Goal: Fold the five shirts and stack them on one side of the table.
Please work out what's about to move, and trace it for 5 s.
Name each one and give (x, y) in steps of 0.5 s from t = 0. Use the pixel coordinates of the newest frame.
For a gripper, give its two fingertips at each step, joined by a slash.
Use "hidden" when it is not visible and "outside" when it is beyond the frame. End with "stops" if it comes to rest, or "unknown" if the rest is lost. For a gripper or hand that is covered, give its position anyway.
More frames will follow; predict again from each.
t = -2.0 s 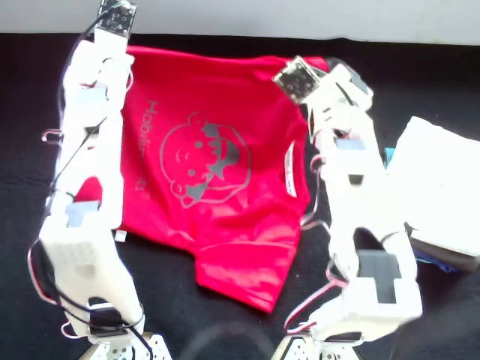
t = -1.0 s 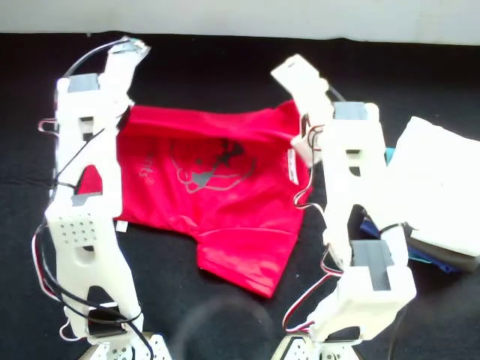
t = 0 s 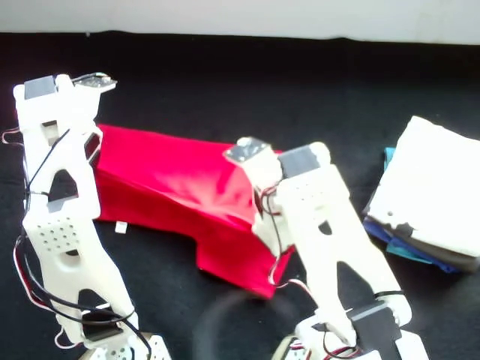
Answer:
left gripper: (83, 171)/(87, 172) (74, 173)/(79, 174) (56, 170)/(68, 171) (41, 156)/(58, 159) (23, 136)/(42, 139) (32, 138)/(52, 141) (109, 164)/(128, 169) (201, 215)/(217, 227) (236, 246)/(249, 261) (241, 257)/(252, 271) (247, 264)/(254, 273)
right gripper: (273, 248)/(277, 246) (269, 267)/(274, 264) (264, 257)/(278, 250) (277, 202)/(299, 193) (294, 191)/(306, 187) (296, 184)/(310, 181) (338, 177)/(360, 176) (387, 201)/(409, 205) (401, 219)/(422, 227) (403, 222)/(424, 230) (405, 223)/(426, 231)

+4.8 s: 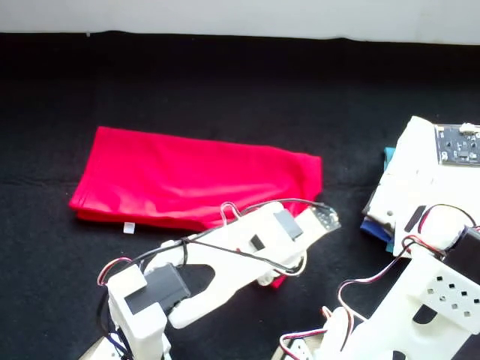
red T-shirt: (209, 198) (207, 195) (200, 184) stops
left gripper: (245, 263)/(254, 277) (252, 255)/(255, 259) (259, 208)/(263, 211) (250, 171)/(255, 176) (231, 151)/(247, 161) (235, 173)/(253, 185) (177, 170)/(201, 177) (119, 166)/(149, 169) (87, 169)/(119, 168) (92, 170)/(112, 169) (113, 165)/(117, 166)

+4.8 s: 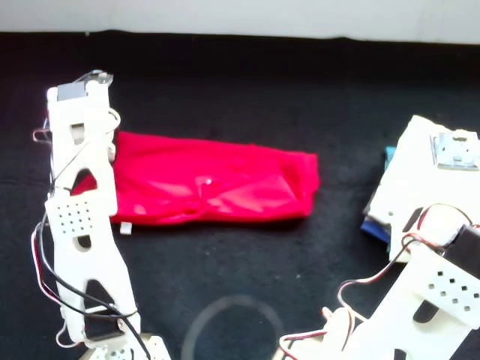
red T-shirt: (194, 182) (204, 180) (218, 178) (244, 173) (256, 174) (258, 177) (252, 186) (253, 197) stops
left gripper: (103, 169)/(107, 169) (127, 160)/(132, 161) (164, 154)/(168, 156) (247, 159)/(252, 161) (282, 157)/(286, 159) (286, 153)/(294, 158) (261, 151)/(277, 161) (243, 185)/(249, 190) (248, 166)/(254, 170) (249, 177)/(254, 181) (275, 216)/(279, 220)

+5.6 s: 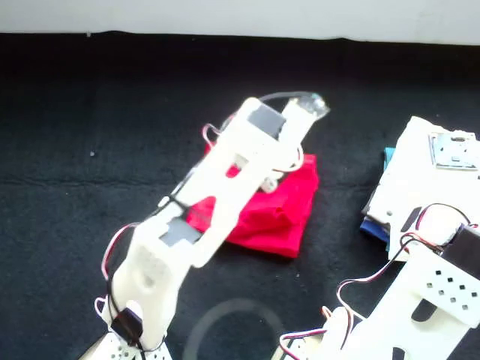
red T-shirt: (253, 197) (253, 197) (253, 197) (253, 197) (253, 197) (253, 197) (254, 195) (258, 185) stops
left gripper: (263, 178)/(267, 182) (272, 200)/(276, 204) (176, 149)/(181, 151) (51, 126)/(57, 125) (15, 128)/(20, 128) stops
right gripper: (401, 227)/(421, 235) (396, 226)/(417, 234) (360, 212)/(381, 215) (306, 178)/(329, 175) (292, 158)/(314, 156) (290, 164)/(310, 161) (296, 166)/(302, 165) (306, 147)/(313, 145) (302, 146)/(316, 144) (284, 177)/(307, 175) (281, 194)/(300, 189)

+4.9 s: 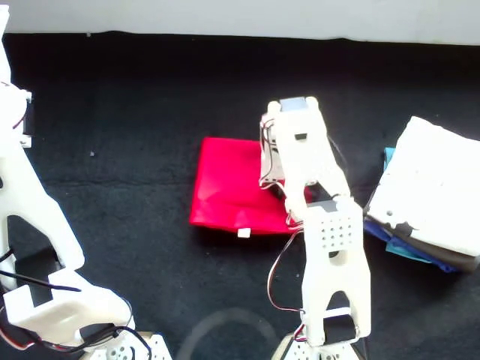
red T-shirt: (256, 187) (262, 184) (268, 182) (274, 179) (274, 179) (274, 179) (274, 180) (277, 182) (279, 184) (351, 150) (414, 147)
left gripper: (17, 128)/(23, 128) (17, 128)/(23, 128) (17, 128)/(23, 128) (17, 128)/(23, 128) (16, 129)/(22, 128) (13, 131)/(19, 130) (9, 134)/(14, 133) outside outside outside outside
right gripper: (281, 198)/(300, 193) (283, 179)/(301, 173) (286, 160)/(302, 153) (288, 140)/(304, 133) (287, 141)/(311, 144) (283, 151)/(314, 162) (279, 172)/(308, 186) (287, 180)/(305, 188) (296, 188)/(302, 190) (354, 148)/(360, 148) (413, 149)/(419, 150)

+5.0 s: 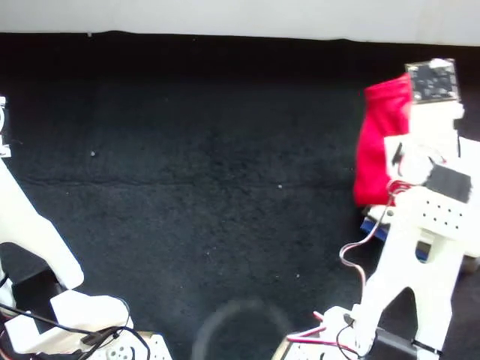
red T-shirt: (414, 147) (426, 167) (432, 180) (433, 182) stops
left gripper: outside outside outside outside outside outside outside (81, 227)/(86, 227) (128, 223)/(134, 223) (133, 247)/(138, 247) (133, 256)/(138, 256)
right gripper: (413, 149)/(419, 150) (440, 171)/(446, 172) (463, 197)/(470, 199) (451, 214)/(466, 218) (443, 214)/(463, 219) (422, 212)/(441, 217) (390, 217)/(405, 222) (358, 224)/(367, 229) (359, 245)/(365, 248) (345, 257)/(351, 259) (317, 267)/(323, 267)

